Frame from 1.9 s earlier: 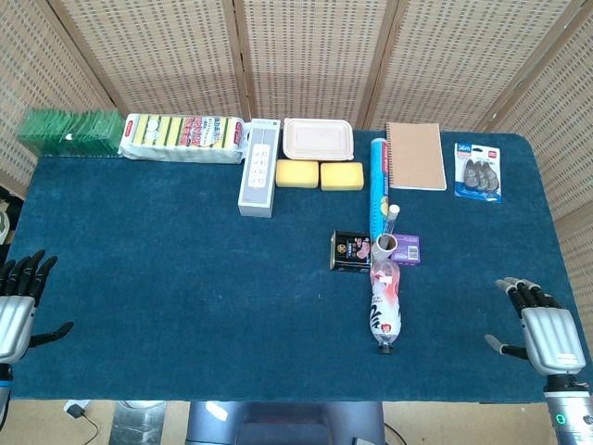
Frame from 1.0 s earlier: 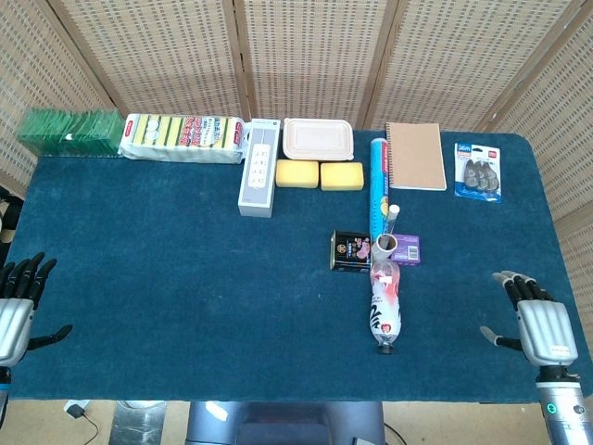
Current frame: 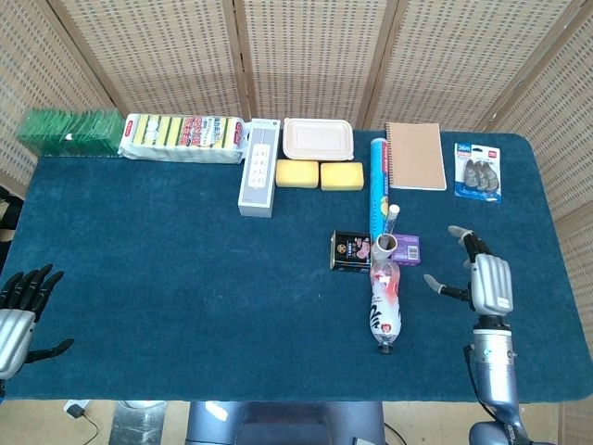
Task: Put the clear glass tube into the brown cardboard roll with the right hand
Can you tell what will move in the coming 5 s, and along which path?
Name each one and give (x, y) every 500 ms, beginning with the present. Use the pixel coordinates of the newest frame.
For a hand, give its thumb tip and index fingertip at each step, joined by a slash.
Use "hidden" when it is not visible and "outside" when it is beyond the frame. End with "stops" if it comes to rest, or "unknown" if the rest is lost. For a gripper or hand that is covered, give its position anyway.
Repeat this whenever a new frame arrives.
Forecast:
right robot hand: (425, 275)/(449, 228) (409, 261)/(431, 216) (389, 256)/(411, 212) (380, 248)/(400, 212) (374, 247)/(394, 218) (373, 244)/(390, 222) (375, 241)/(390, 222) (379, 239)/(393, 223) (380, 238)/(392, 223) (378, 237)/(389, 222) (377, 236)/(387, 219)

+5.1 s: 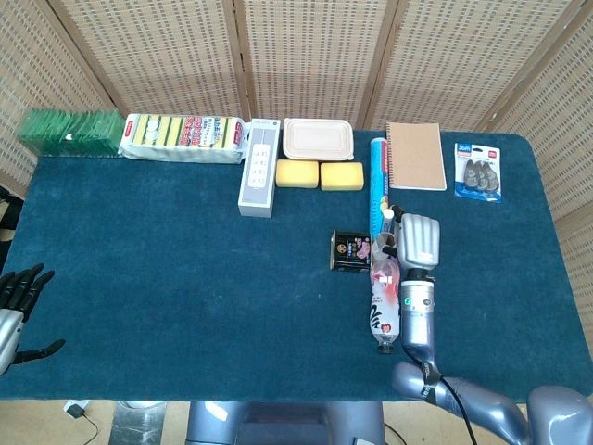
clear glass tube with white cap: (385, 235) (384, 230) (385, 227) (385, 222) (387, 223) (388, 225) (400, 231) (426, 242) (438, 242) (425, 252) (401, 284)
left robot hand: (64, 341)/(54, 273) (65, 342)/(54, 273) (64, 343)/(54, 273) (64, 344)/(54, 275) (62, 346)/(51, 277) (60, 347)/(49, 277) (59, 348)/(48, 279) (62, 351)/(51, 282) (63, 355)/(55, 286) stops
right robot hand: (377, 235)/(386, 219) (377, 231)/(386, 212) (379, 228)/(386, 210) (378, 222)/(387, 208) (377, 222)/(387, 209) (376, 223)/(387, 211) (389, 231)/(399, 218) (414, 248)/(425, 230) (424, 242)/(438, 230) (414, 254)/(426, 241) (392, 288)/(401, 275)

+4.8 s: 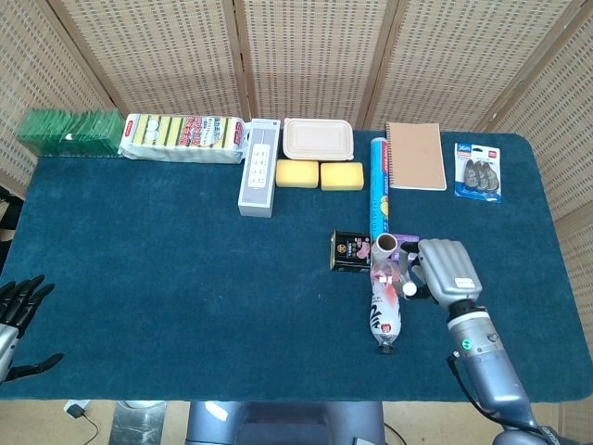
clear glass tube with white cap: (400, 279) (401, 291) (401, 293) (377, 302) (366, 297) (371, 282) (375, 278) (379, 277) (371, 270) (365, 246) (373, 227)
left robot hand: (62, 355)/(54, 286) (63, 357)/(55, 286) (64, 356)/(57, 286) (65, 357)/(59, 287) (66, 356)/(60, 286) (67, 355)/(62, 285) (68, 355)/(63, 286) (70, 357)/(68, 288) (73, 360)/(72, 290) (71, 354)/(70, 285) (72, 350)/(71, 281)
right robot hand: (394, 283)/(403, 269) (389, 297)/(398, 284) (388, 298)/(397, 284) (363, 305)/(370, 293) (350, 296)/(358, 289) (358, 275)/(364, 273) (367, 272)/(371, 267) (372, 272)/(377, 263) (356, 261)/(364, 252) (350, 236)/(359, 228) (358, 216)/(367, 210)

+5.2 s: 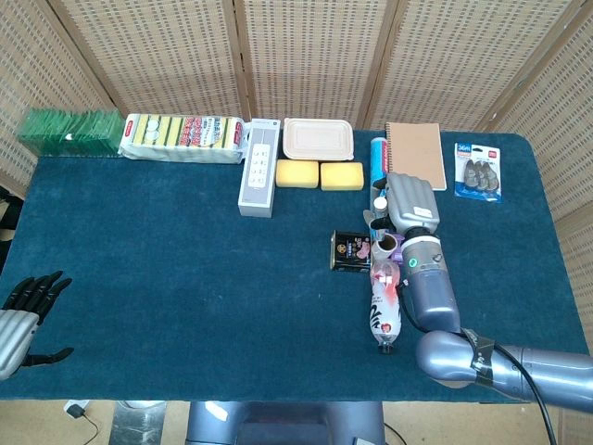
clear glass tube with white cap: (380, 222) (390, 222) (387, 227) (384, 229) (383, 226) (387, 227) (390, 231) (390, 235) (388, 239) (386, 242) (386, 244)
right robot hand: (365, 211)/(373, 205) (376, 213)/(385, 207) (373, 217)/(382, 211) (370, 220)/(379, 214) (368, 218)/(377, 212) (373, 219)/(382, 213) (381, 223)/(387, 217) (382, 228)/(388, 221) (379, 233)/(386, 226) (376, 237)/(383, 229) (374, 239)/(379, 228)

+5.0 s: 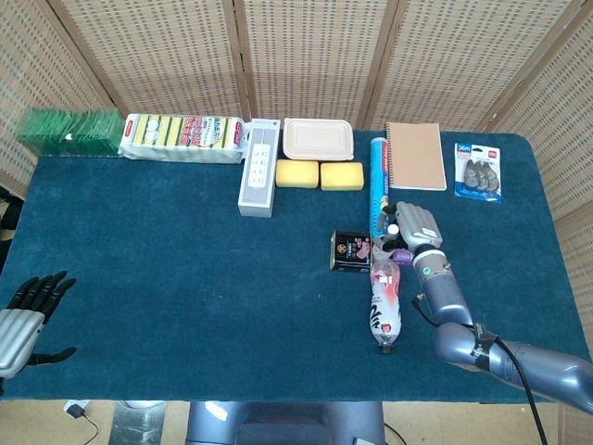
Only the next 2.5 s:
left robot hand: (75, 349)/(75, 280) (76, 350)/(76, 280) (75, 350)/(74, 281) (80, 352)/(83, 282) (87, 354)/(96, 285) (94, 355)/(106, 286)
right robot hand: (374, 239)/(379, 228) (373, 239)/(377, 218) (376, 237)/(381, 204) (409, 228)/(416, 191) (435, 253)/(442, 214) (452, 275)/(457, 236)

